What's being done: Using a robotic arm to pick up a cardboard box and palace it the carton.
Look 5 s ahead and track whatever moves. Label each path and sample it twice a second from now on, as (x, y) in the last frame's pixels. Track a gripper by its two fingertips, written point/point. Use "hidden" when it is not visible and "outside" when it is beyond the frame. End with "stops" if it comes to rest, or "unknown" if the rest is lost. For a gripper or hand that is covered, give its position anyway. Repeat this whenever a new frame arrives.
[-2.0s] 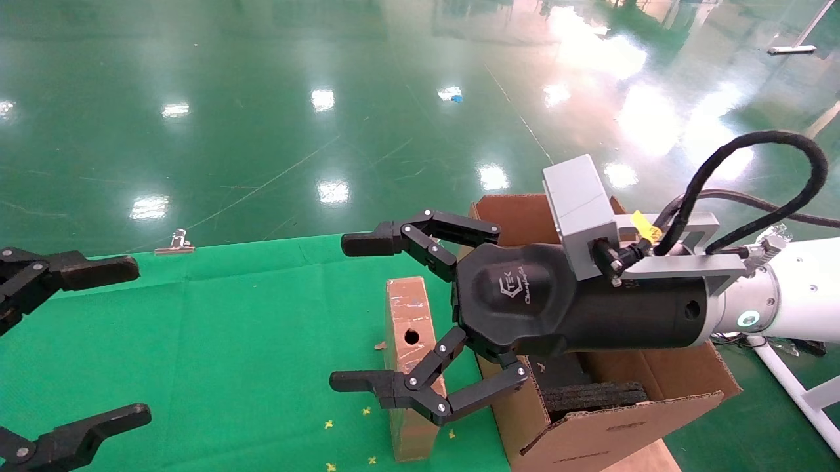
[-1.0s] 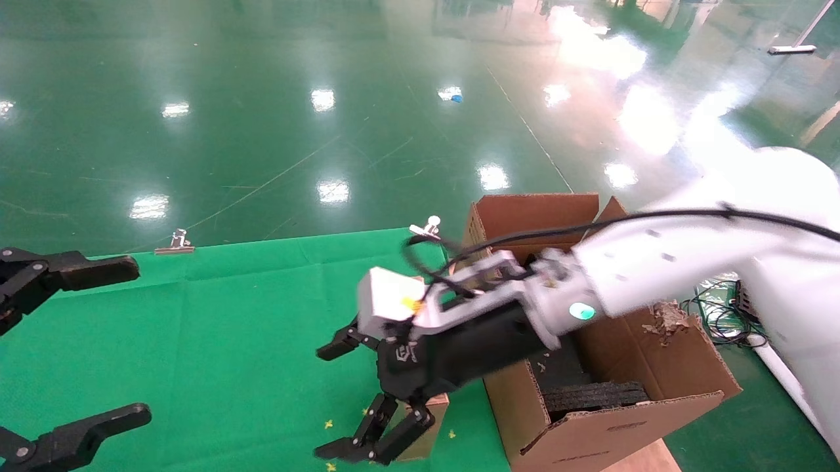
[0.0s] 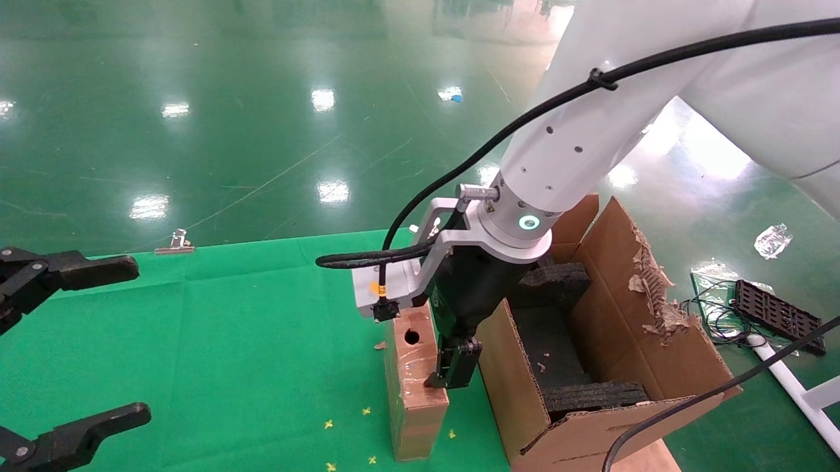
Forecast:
small brown cardboard box: (415, 368) (415, 368) (415, 368) (416, 368) (422, 370) (430, 329) (517, 143) (628, 219) (640, 285) (632, 311) (617, 320)
left gripper: (136, 267)/(148, 413) (136, 267)/(148, 413) (136, 267)/(148, 413) (136, 267)/(148, 413) (150, 275)/(161, 393) (165, 297)/(172, 360) (170, 316)/(173, 337) (169, 319)/(172, 334) (168, 306)/(174, 347) (156, 283)/(167, 381) (142, 271)/(155, 404)
right gripper: (430, 320)/(428, 384) (420, 308)/(400, 326) (425, 337)/(378, 361) (428, 359)/(390, 383) (437, 368)/(405, 385) (464, 314)/(438, 330) (556, 141)/(535, 153) (664, 211)/(642, 217) (671, 270)/(649, 275) (653, 302)/(630, 308) (631, 317)/(608, 322)

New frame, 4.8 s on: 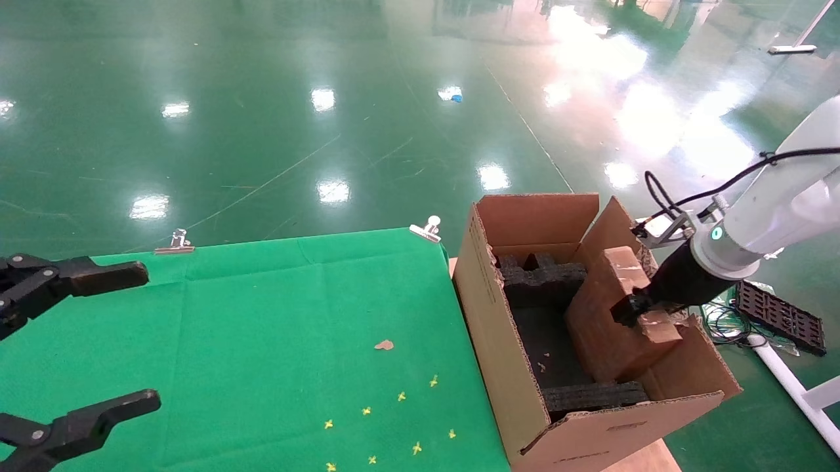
small brown cardboard box: (621, 319) (610, 323) (610, 328) (607, 334) (594, 339) stops
left gripper: (146, 273)/(159, 399) (136, 267)/(148, 413) stops
right gripper: (637, 312)/(613, 317) (622, 324)/(600, 329) (633, 325)/(605, 329) (639, 302)/(609, 306) (626, 186)/(608, 193) (572, 158)/(556, 175) (491, 188)/(469, 221) (409, 218)/(382, 266) (364, 237)/(342, 327) (343, 249)/(332, 397) (343, 247)/(331, 389)

